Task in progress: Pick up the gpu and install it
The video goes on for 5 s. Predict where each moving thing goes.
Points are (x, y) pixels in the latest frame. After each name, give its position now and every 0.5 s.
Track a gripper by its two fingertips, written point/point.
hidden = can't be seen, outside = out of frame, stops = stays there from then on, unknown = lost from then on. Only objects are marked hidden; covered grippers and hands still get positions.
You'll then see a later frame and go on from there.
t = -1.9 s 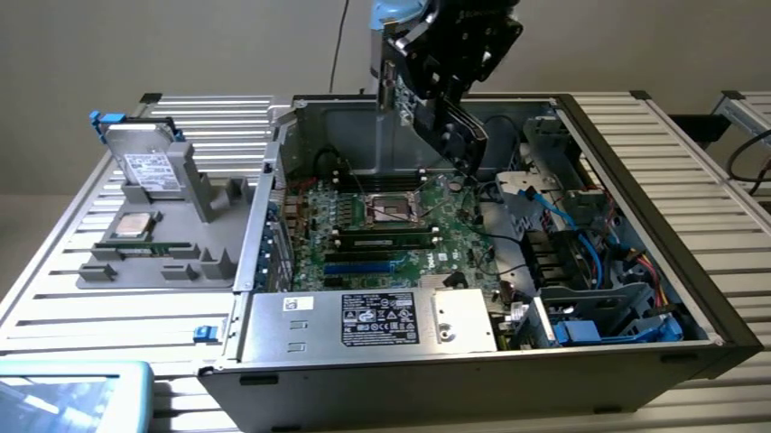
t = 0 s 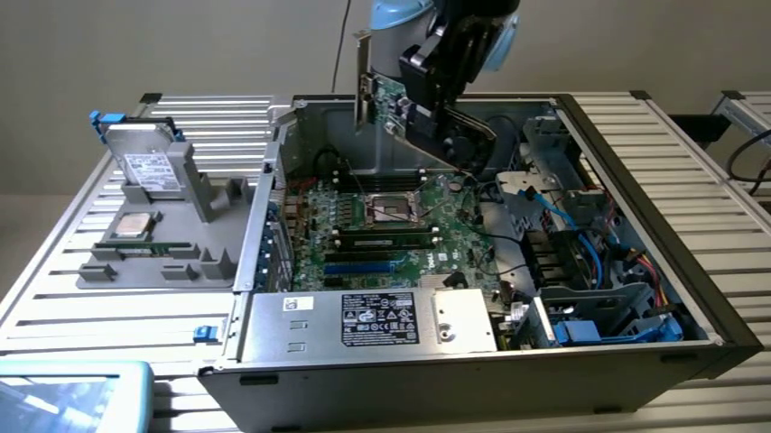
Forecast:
graphics card: (425, 121) (424, 124) (422, 126) (421, 128) (419, 131) (419, 132) (418, 134) (417, 136) stops
gripper: (435, 123)/(425, 130) (433, 125)/(425, 133) (432, 127)/(425, 136) (431, 128)/(425, 138) (430, 130)/(426, 139) (430, 131)/(428, 141) (430, 132)/(428, 142) stops

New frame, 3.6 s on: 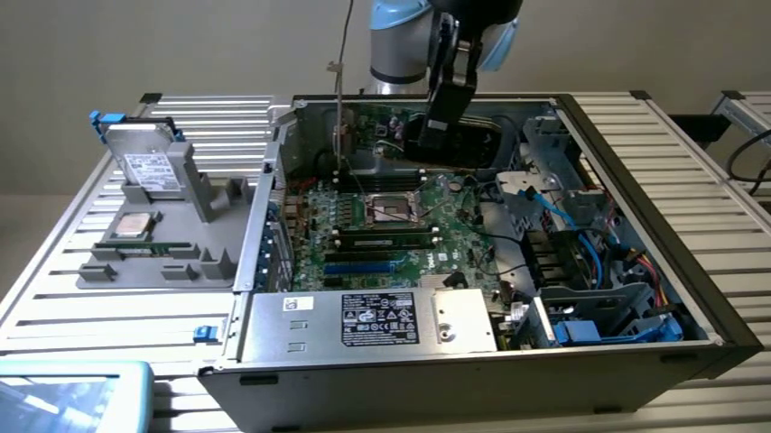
graphics card: (417, 136) (416, 138) (416, 139) (416, 141) (412, 143) (399, 146) (396, 148) (394, 149) (393, 151) (390, 153) (386, 156)
gripper: (429, 132)/(429, 143) (429, 133)/(430, 144) (429, 135)/(431, 146) (429, 136)/(432, 146) (425, 138)/(427, 148) (412, 141)/(414, 151) (406, 144)/(408, 154) (406, 144)/(408, 154) (406, 145)/(408, 156) (403, 146)/(406, 157) (400, 149)/(402, 159)

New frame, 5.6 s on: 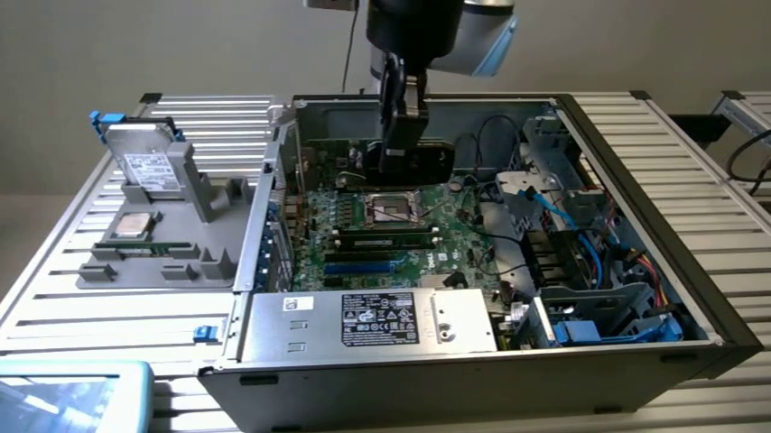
graphics card: (376, 164) (372, 170) (371, 176) (370, 183) (370, 196) (370, 205) (369, 210) (367, 212) (365, 216) (363, 220) (362, 225)
gripper: (389, 156)/(391, 167) (383, 163)/(384, 173) (383, 169)/(384, 180) (383, 176)/(384, 186) (383, 188)/(384, 199) (383, 199)/(385, 210) (383, 205)/(384, 216) (382, 207)/(383, 218) (375, 210)/(376, 221) (375, 213)/(375, 224) (375, 218)/(375, 229)

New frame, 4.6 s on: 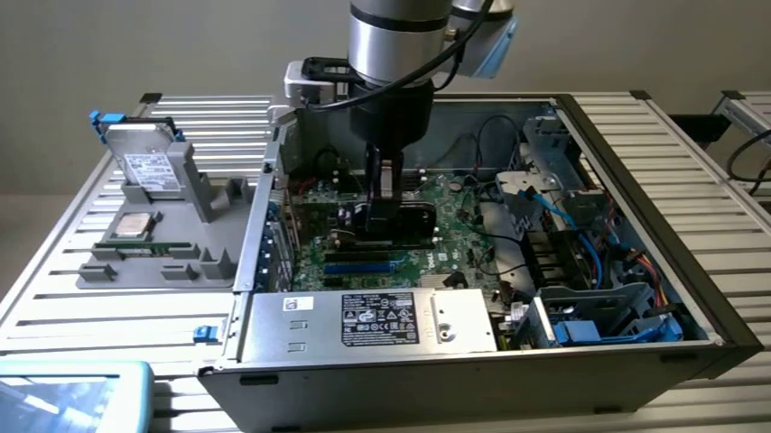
graphics card: (363, 221) (362, 226) (362, 231) (362, 236) (360, 241) (358, 245) (354, 247) stops
gripper: (375, 214)/(375, 225) (375, 219)/(375, 230) (374, 224)/(375, 235) (374, 229)/(374, 240) (372, 234)/(372, 245) (369, 238)/(370, 250) (364, 242)/(364, 253) stops

